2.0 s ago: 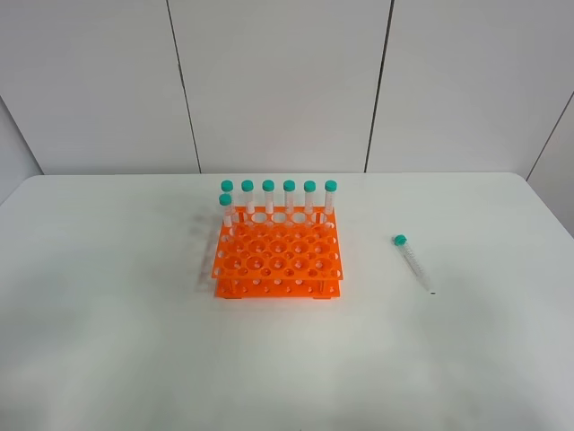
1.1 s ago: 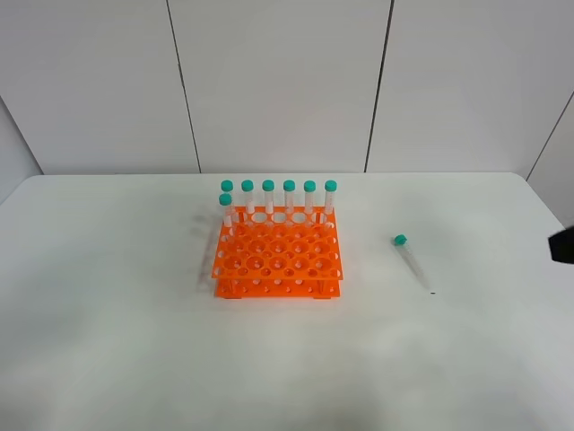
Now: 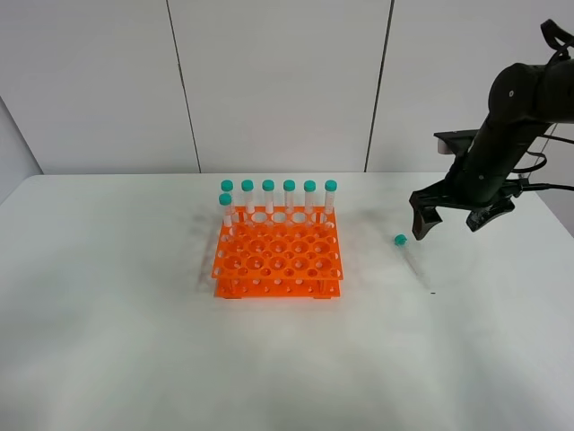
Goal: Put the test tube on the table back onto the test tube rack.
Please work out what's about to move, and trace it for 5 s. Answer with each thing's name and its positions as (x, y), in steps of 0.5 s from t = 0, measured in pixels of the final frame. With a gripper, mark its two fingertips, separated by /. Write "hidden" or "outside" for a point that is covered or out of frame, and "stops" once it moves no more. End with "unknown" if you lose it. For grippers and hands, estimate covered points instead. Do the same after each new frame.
clear test tube with green cap: (413, 263) (413, 263) (413, 263) (413, 263) (413, 263) (413, 263) (413, 263) (416, 261) (448, 223) (469, 202) (399, 204)
right gripper: (419, 239)/(473, 231) (409, 249)/(460, 240) (414, 260)/(464, 253) (405, 260)/(454, 253) (402, 256)/(451, 249) (398, 266)/(445, 259) (397, 274)/(441, 267) (413, 270)/(431, 267) (445, 239)/(449, 229) (468, 222)/(456, 199) (404, 231)/(397, 217)

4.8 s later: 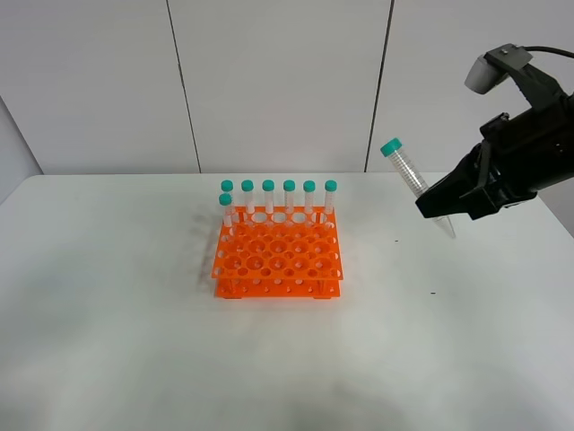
clear test tube with green cap: (420, 189) (368, 226) (327, 248) (312, 247) (308, 249) (308, 248) (308, 242) (308, 236) (310, 234) stops
left gripper: outside outside outside (177, 190)/(158, 202) (255, 181)/(229, 202) (304, 189)/(272, 208) (307, 184)/(275, 202) (311, 178)/(278, 197) (308, 178)/(282, 194) (304, 180)/(285, 192) (300, 182)/(289, 190)
right gripper: (425, 215)/(418, 202) (374, 253)/(366, 240) (333, 274)/(325, 261) (318, 273)/(310, 261) (314, 276)/(306, 263) (313, 273)/(305, 261) (313, 267)/(305, 254) (312, 261)/(305, 247) (311, 260)/(303, 246) stops

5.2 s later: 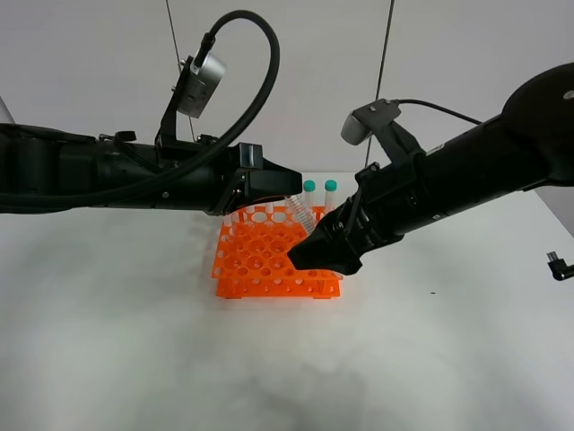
clear test tube with green cap: (312, 232) (313, 232) (313, 232) (313, 232) (313, 232) (313, 232) (312, 235) (311, 237) (310, 237) (294, 193) (258, 162)
left gripper: (300, 182)/(289, 190) (301, 182)/(290, 190) (301, 182)/(290, 190) (301, 182)/(290, 190) (301, 182)/(290, 190) (301, 182)/(290, 190) (301, 187)/(290, 194) (301, 189)/(290, 196) (301, 189)/(290, 197) (281, 142)/(270, 151) (245, 122)/(240, 119)
right gripper: (297, 268)/(289, 253) (365, 211)/(356, 196) (504, 188)/(499, 175) (512, 205)/(505, 193) (522, 207)/(514, 193) outside outside outside outside outside outside

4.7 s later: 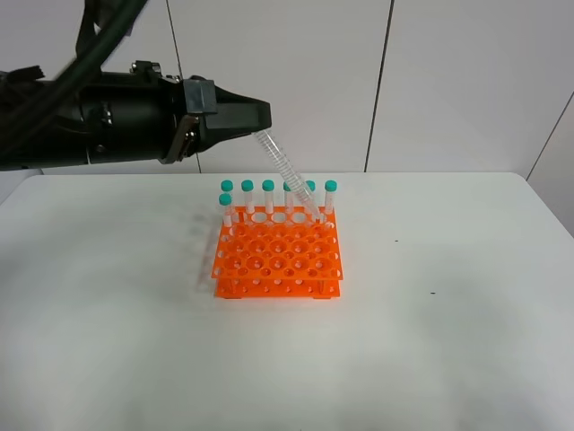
clear test tube with green cap: (285, 167) (237, 158) (209, 158) (249, 186) (266, 201) (255, 200) (251, 204) (248, 205) (248, 206) (248, 209) (249, 213)
left gripper: (270, 114)/(259, 124) (225, 128)/(225, 116) (205, 144)/(209, 117) (264, 167)/(256, 146) (288, 186)/(275, 167) (276, 186)/(264, 167) (272, 189)/(260, 171) (266, 189)/(254, 172) (267, 191)/(255, 172) (267, 195)/(256, 176) (268, 199)/(257, 180)

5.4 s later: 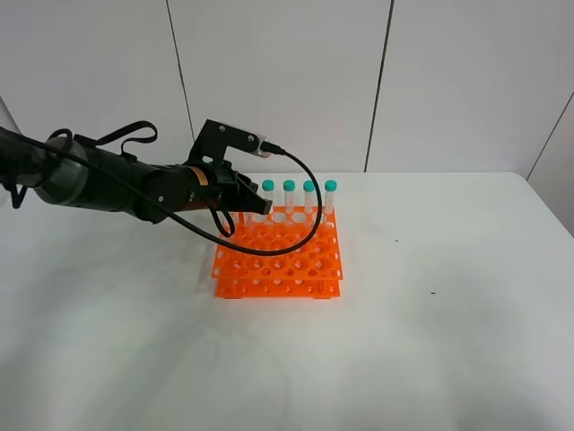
left gripper: (269, 207)/(257, 189) (270, 211)/(258, 192) (271, 215)/(259, 196) (270, 204)/(259, 184) (269, 188)/(259, 166) (268, 172)/(258, 149) (228, 196)/(206, 177) (174, 234)/(134, 223) (118, 278)/(76, 271) (60, 327)/(33, 321) (16, 364)/(0, 359)

